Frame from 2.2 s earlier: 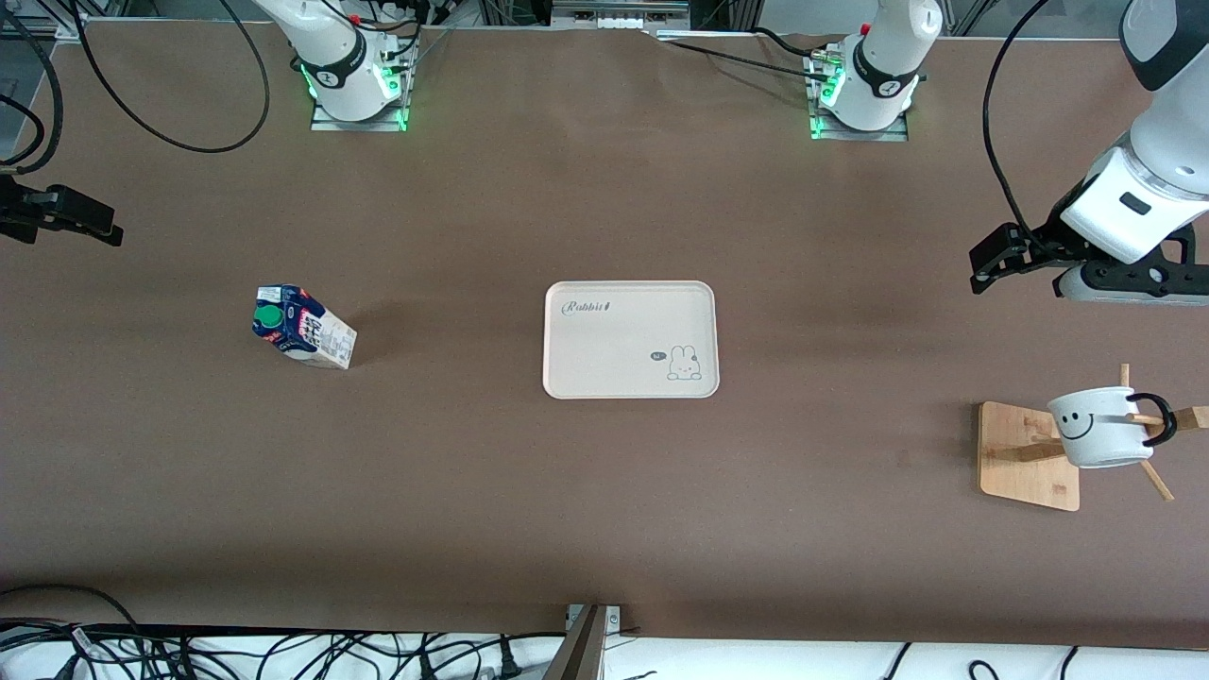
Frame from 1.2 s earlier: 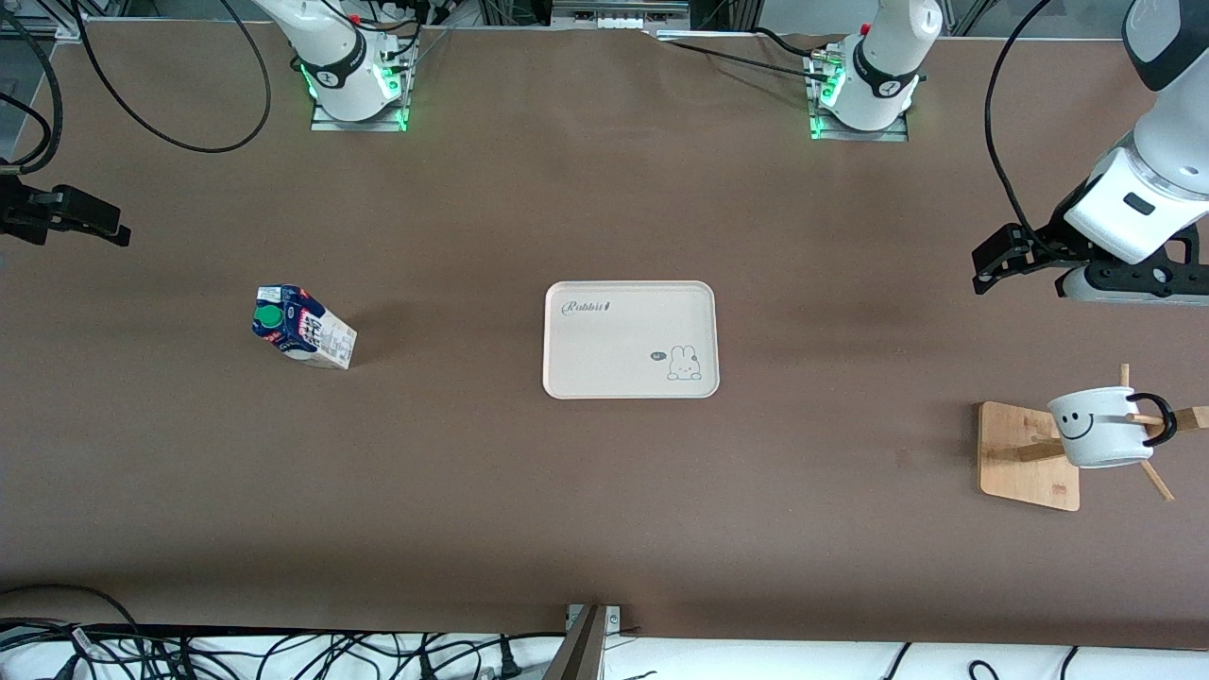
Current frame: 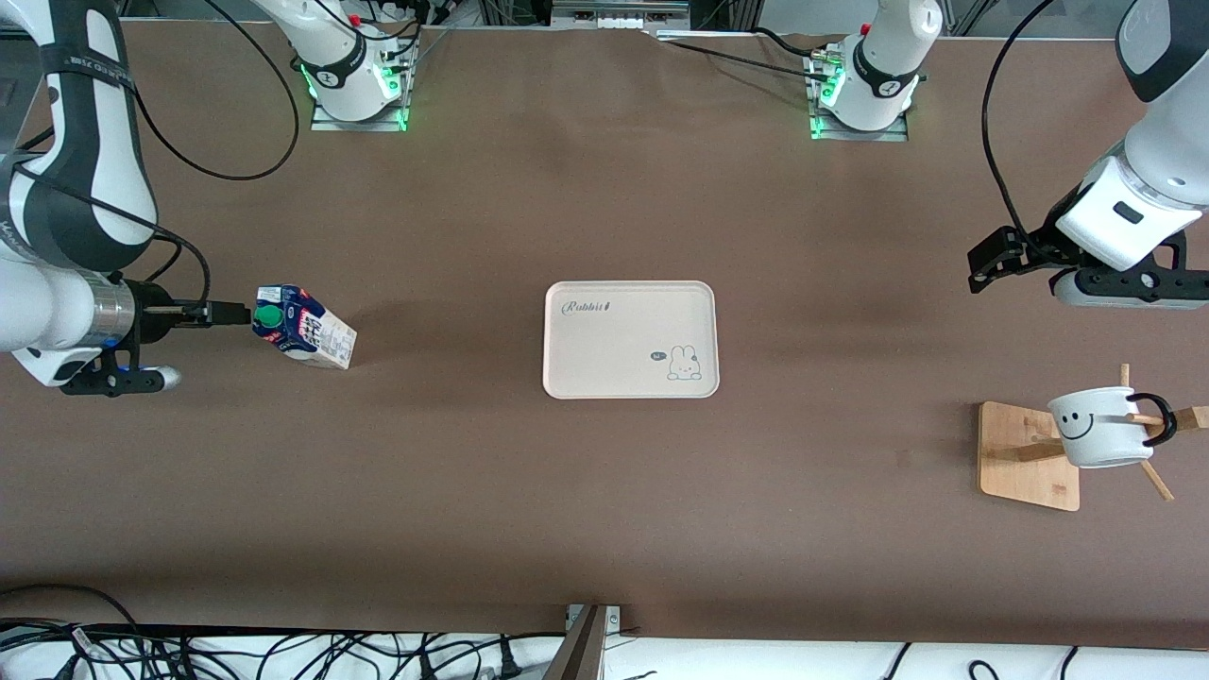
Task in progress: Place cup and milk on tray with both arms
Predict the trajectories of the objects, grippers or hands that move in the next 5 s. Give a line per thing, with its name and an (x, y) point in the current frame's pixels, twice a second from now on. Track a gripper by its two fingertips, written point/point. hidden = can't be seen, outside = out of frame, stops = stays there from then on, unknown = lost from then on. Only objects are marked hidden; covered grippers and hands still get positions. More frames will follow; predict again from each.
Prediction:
robot's left gripper: (972, 287)/(1046, 290) (972, 287)/(1046, 290) (972, 287)/(1046, 290) (971, 285)/(1044, 287) (980, 284)/(1054, 284) (1017, 287)/(1095, 285) (999, 290)/(1072, 288) (989, 306)/(1056, 304) (994, 307)/(1060, 304) (1006, 319)/(1072, 315) (1002, 336)/(1067, 333)
robot's right gripper: (187, 318)/(245, 317) (205, 327)/(262, 326) (219, 329)/(274, 328) (233, 327)/(288, 326) (237, 325)/(291, 323) (243, 317)/(296, 316) (245, 312)/(298, 310) (250, 311)/(302, 309) stops

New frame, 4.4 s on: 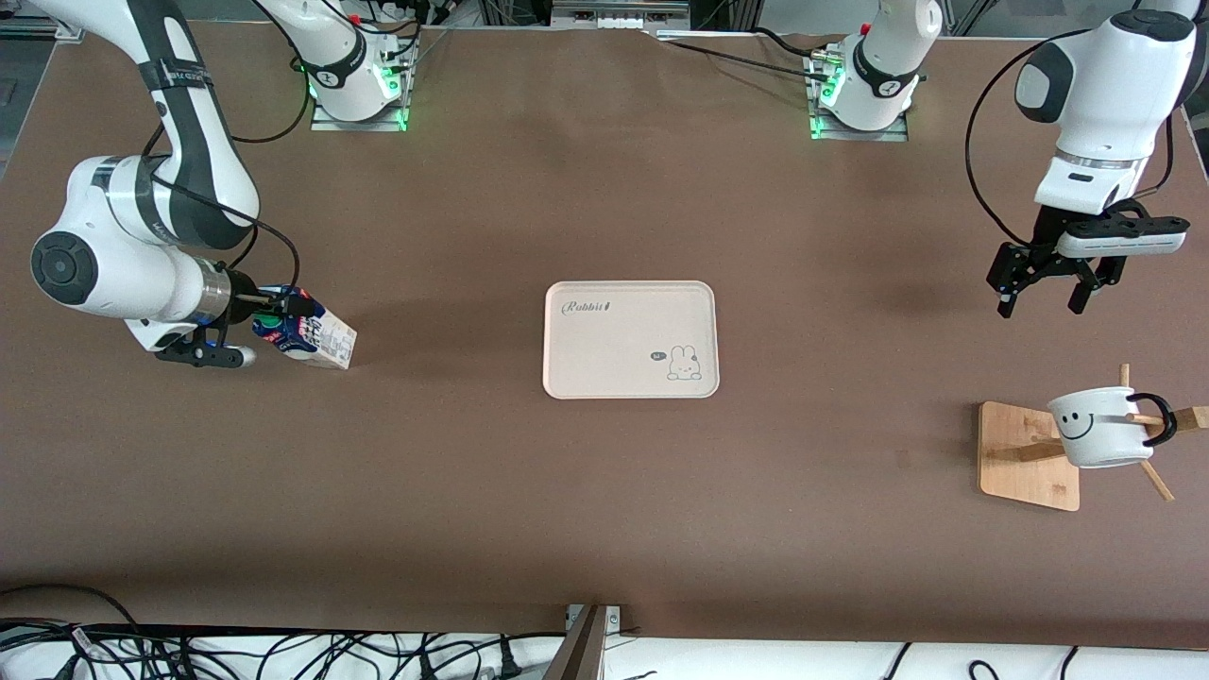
blue and white milk carton: (304, 327) (304, 327) (304, 327) (302, 327) (301, 326) (302, 319) (318, 300) (415, 292) (507, 280) (556, 269) (562, 294)
robot's left gripper: (1005, 316)/(1070, 312) (1004, 334)/(1069, 331) (999, 353)/(1064, 352) (1006, 376)/(1071, 375) (1005, 393)/(1073, 393) (1004, 401)/(1071, 401) (1002, 409)/(1066, 411) (1032, 417)/(1056, 418) (1036, 417)/(1058, 418) (1049, 418)/(1056, 419) (1050, 419)/(1057, 419)
robot's right gripper: (257, 305)/(308, 311) (256, 306)/(307, 311) (252, 308)/(302, 313) (265, 309)/(297, 312) (268, 310)/(295, 312) (259, 304)/(287, 305) (263, 268)/(294, 266) (376, 263)/(407, 262) (483, 249)/(513, 245) (534, 223)/(562, 215) (535, 276)/(562, 270)

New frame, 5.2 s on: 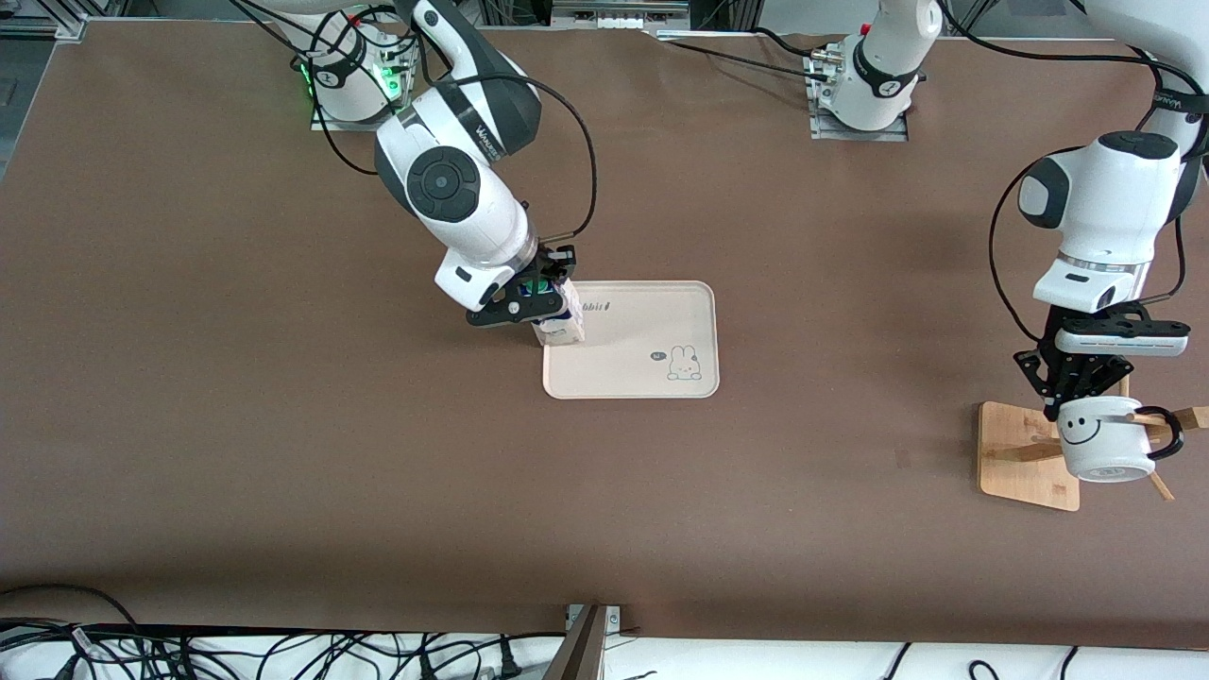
white smiley mug: (1111, 440) (1083, 441) (1055, 442) (983, 427) (930, 402) (878, 370) (824, 349) (771, 331) (724, 314) (712, 312) (696, 316)
robot's left gripper: (1051, 419)/(1058, 420) (1038, 421)/(1045, 421) (1009, 415)/(1016, 416) (941, 396)/(948, 397) (897, 367)/(903, 368) (855, 329)/(861, 330) (810, 304)/(815, 306) (751, 303)/(756, 306) (705, 282)/(709, 284) (704, 274)/(708, 276) (688, 279)/(692, 282)
robot's right gripper: (528, 285)/(556, 280) (540, 288)/(568, 283) (545, 295)/(572, 290) (549, 304)/(576, 300) (541, 305)/(583, 300) (526, 281)/(585, 273) (311, 234)/(389, 235) (178, 275)/(257, 279) (124, 286)/(200, 293) (47, 276)/(128, 289) (33, 261)/(115, 276)

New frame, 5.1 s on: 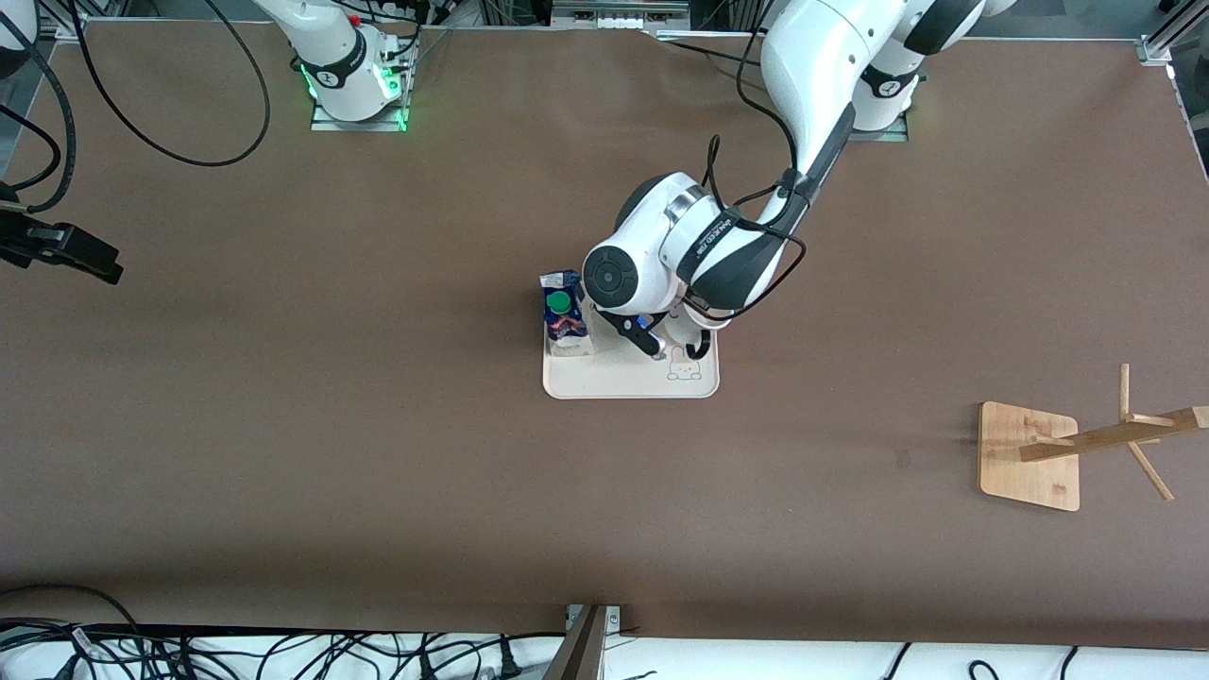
robot's left gripper: (687, 281)/(691, 284) (686, 284)/(690, 286) (682, 287)/(686, 290) (681, 298)/(686, 300) (667, 304)/(672, 304) (658, 335)/(663, 333) (654, 332)/(657, 329) (657, 323)/(661, 320) (653, 329)/(669, 318) (704, 361)/(745, 330) (892, 338)/(939, 311)
robot's right gripper: (33, 261)/(114, 276) (37, 257)/(118, 273) (80, 259)/(151, 270) (67, 257)/(140, 270) stops

